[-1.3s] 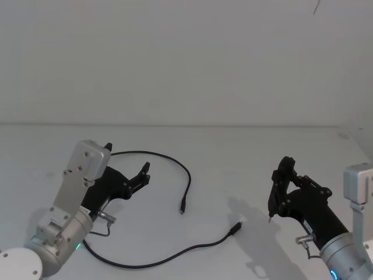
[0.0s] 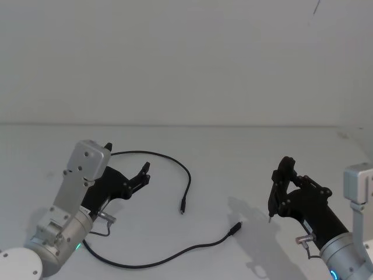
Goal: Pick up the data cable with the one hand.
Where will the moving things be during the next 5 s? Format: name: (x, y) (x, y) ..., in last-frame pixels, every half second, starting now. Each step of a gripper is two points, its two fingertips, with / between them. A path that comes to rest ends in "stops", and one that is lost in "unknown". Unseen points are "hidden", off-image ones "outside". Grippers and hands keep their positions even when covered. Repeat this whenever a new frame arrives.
robot's left gripper: (112, 143)/(149, 163) (112, 143)/(149, 163) (124, 149)/(158, 172) (145, 170)/(173, 196) (162, 192)/(187, 220) (171, 203)/(195, 232) (180, 210)/(204, 240) (185, 221)/(207, 251) (189, 230)/(205, 251) (193, 238)/(199, 245) (194, 241)/(196, 243)

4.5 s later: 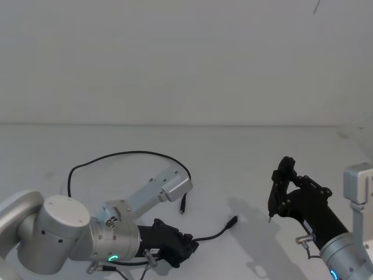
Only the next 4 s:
black data cable: (139, 208) (138, 207) (136, 206) (135, 201) (134, 195) stops
black test pen: (280, 185) (280, 185) (279, 181) (277, 153) (283, 124) (275, 123) (267, 129) (263, 134) (263, 135)
robot's left gripper: (193, 238)/(199, 245) (194, 241)/(196, 243) (193, 238)/(194, 240) (190, 220)/(192, 222) (188, 208)/(189, 211) (186, 203)/(188, 206) stops
robot's right gripper: (277, 170)/(288, 168) (277, 170)/(288, 168) (276, 167)/(287, 164) (275, 138)/(286, 136) (283, 108)/(293, 105) (276, 105)/(286, 103) (267, 112)/(276, 110) (264, 116)/(272, 115) (263, 118)/(271, 116)

